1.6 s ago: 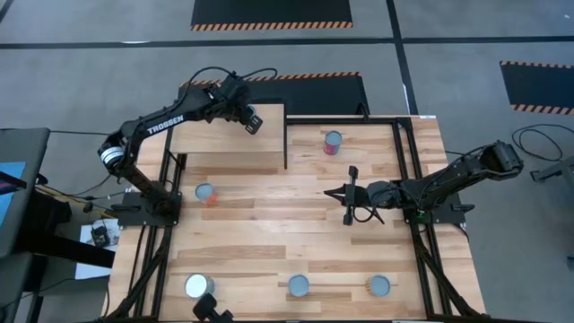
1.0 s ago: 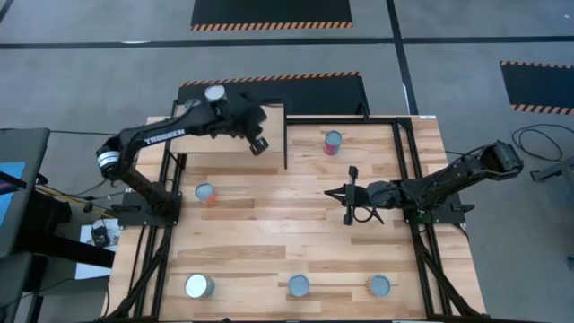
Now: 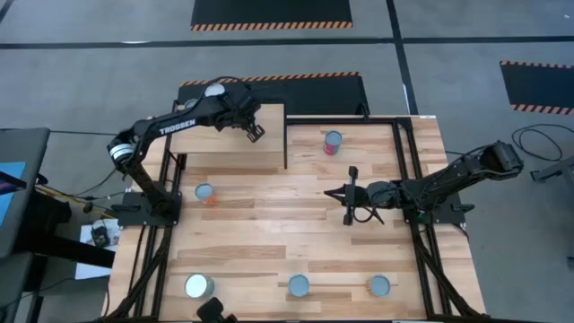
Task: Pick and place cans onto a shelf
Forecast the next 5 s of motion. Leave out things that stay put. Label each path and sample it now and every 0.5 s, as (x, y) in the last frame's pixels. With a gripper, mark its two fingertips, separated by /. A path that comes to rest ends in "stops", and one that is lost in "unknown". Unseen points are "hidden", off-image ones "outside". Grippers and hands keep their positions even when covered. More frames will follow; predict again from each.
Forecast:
pink can: (333, 143) (333, 143) (333, 143) (333, 143) (333, 143) (333, 143) (333, 143) (333, 143) hidden hidden (279, 105)
robot's left gripper: (250, 117)/(250, 117) (229, 95)/(229, 95) (217, 92)/(217, 92) (218, 96)/(218, 96) (217, 97)/(217, 97) (218, 97)/(218, 97) (235, 148)/(235, 148) (237, 165)/(237, 165) stops
robot's right gripper: (324, 193)/(324, 192) (324, 193)/(324, 192) (324, 193)/(324, 192) (324, 193)/(324, 192) (324, 193)/(324, 192) (325, 189)/(326, 188) (335, 160)/(335, 159) (333, 148)/(337, 141) (326, 149)/(329, 142) (326, 137)/(326, 136) (292, 114)/(292, 113)

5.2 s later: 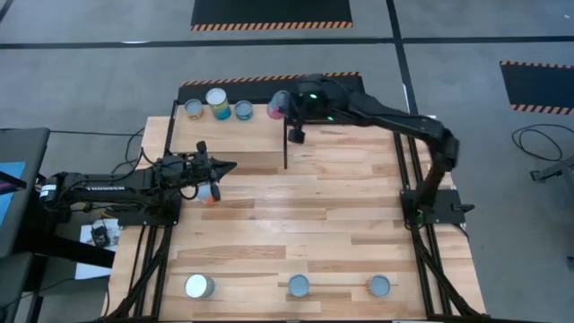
pink can: (279, 105) (266, 103) (268, 109) stops
robot's left gripper: (237, 164)/(237, 164) (237, 164)/(237, 164) (238, 164)/(238, 164) (238, 164)/(238, 164) (238, 164)/(238, 164) (238, 164)/(238, 164) (238, 166)/(238, 166) (253, 187)/(253, 187) (261, 194)/(261, 194) stops
robot's right gripper: (279, 112)/(279, 112) (266, 109)/(266, 108) (267, 113)/(267, 112) (269, 115)/(269, 113) (265, 118)/(266, 108) (280, 121)/(280, 120) (292, 151)/(292, 150) (316, 190)/(316, 190) (360, 244)/(361, 243) (383, 274)/(384, 263) (380, 279)/(380, 271)

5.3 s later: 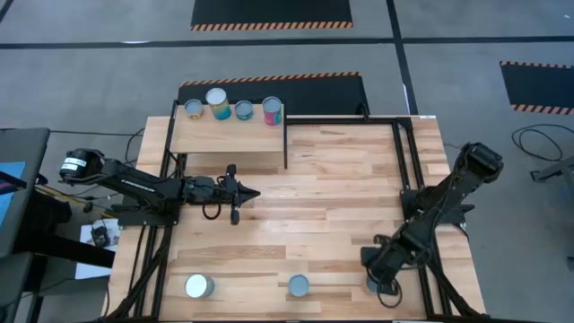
short orange can: (375, 284) (317, 229) (285, 201) (281, 198) stops
robot's left gripper: (261, 193)/(261, 193) (260, 192)/(260, 192) (260, 195)/(260, 195) (251, 190)/(251, 190) (228, 153)/(228, 153) (200, 135)/(200, 135) (197, 125)/(197, 125) (196, 113)/(198, 117) (197, 111)/(201, 116) (198, 114)/(199, 114) (187, 119)/(187, 119)
robot's right gripper: (373, 273)/(373, 272) (321, 220)/(321, 219) (290, 194)/(291, 193) (280, 192)/(282, 188) (301, 183)/(301, 178) (324, 183)/(324, 181) (325, 183)/(325, 181) (321, 187)/(321, 186) stops

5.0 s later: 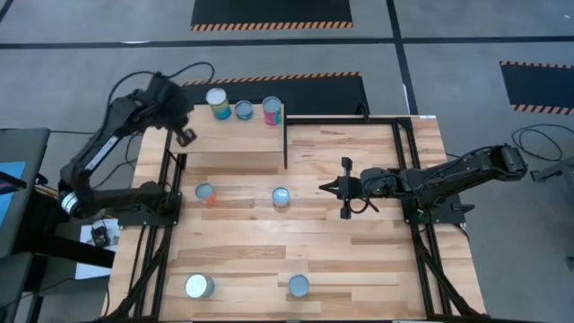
short yellow can: hidden (227, 135) (247, 135) hidden hidden hidden hidden (244, 127) stops
robot's left gripper: (187, 119)/(187, 119) (229, 141)/(229, 141) (249, 141)/(249, 141) (247, 130)/(247, 130) (248, 130)/(248, 130) (250, 129)/(250, 129) (249, 129)/(250, 131) (251, 131)/(253, 134) (239, 189)/(239, 189) (220, 195)/(220, 196) (206, 194)/(211, 199)
robot's right gripper: (319, 188)/(319, 187) (319, 188)/(319, 187) (319, 188)/(319, 187) (319, 188)/(319, 187) (319, 188)/(319, 187) (319, 188)/(319, 187) (319, 188)/(319, 187) (319, 188)/(319, 187) (324, 192)/(324, 191) (326, 203)/(326, 203) (326, 203)/(326, 203)

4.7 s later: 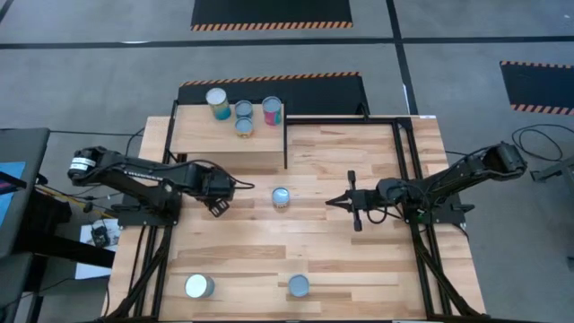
red-orange can: hidden hidden (206, 176) (201, 133) (199, 123) (197, 114) (196, 109) stops
robot's left gripper: (210, 192)/(213, 195) (206, 194)/(210, 199) (210, 187)/(210, 187) (202, 133)/(202, 133) (200, 114)/(200, 114) (201, 111)/(201, 111) (200, 110)/(200, 110) (202, 108)/(202, 108) (199, 108)/(202, 109) (198, 114)/(198, 115) (228, 164)/(228, 164)

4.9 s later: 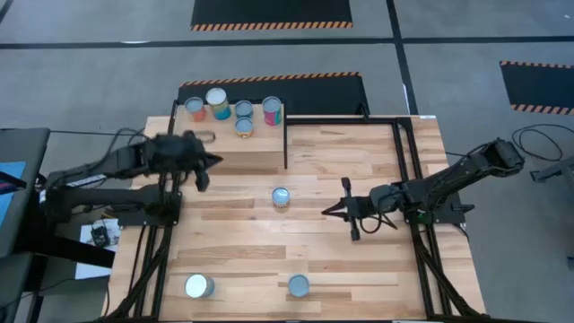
short orange can: (281, 198) (281, 198) (281, 198) (281, 198) (257, 186) hidden hidden hidden hidden hidden hidden
robot's left gripper: (222, 158)/(222, 158) (247, 184)/(247, 184) (270, 199)/(271, 202) (283, 200)/(283, 205) (273, 196)/(273, 196) (212, 152)/(212, 152) (199, 130)/(199, 130) (199, 125)/(199, 125) stops
robot's right gripper: (322, 213)/(322, 212) (322, 212)/(322, 204) (323, 215)/(322, 201) (321, 207)/(321, 195) stops

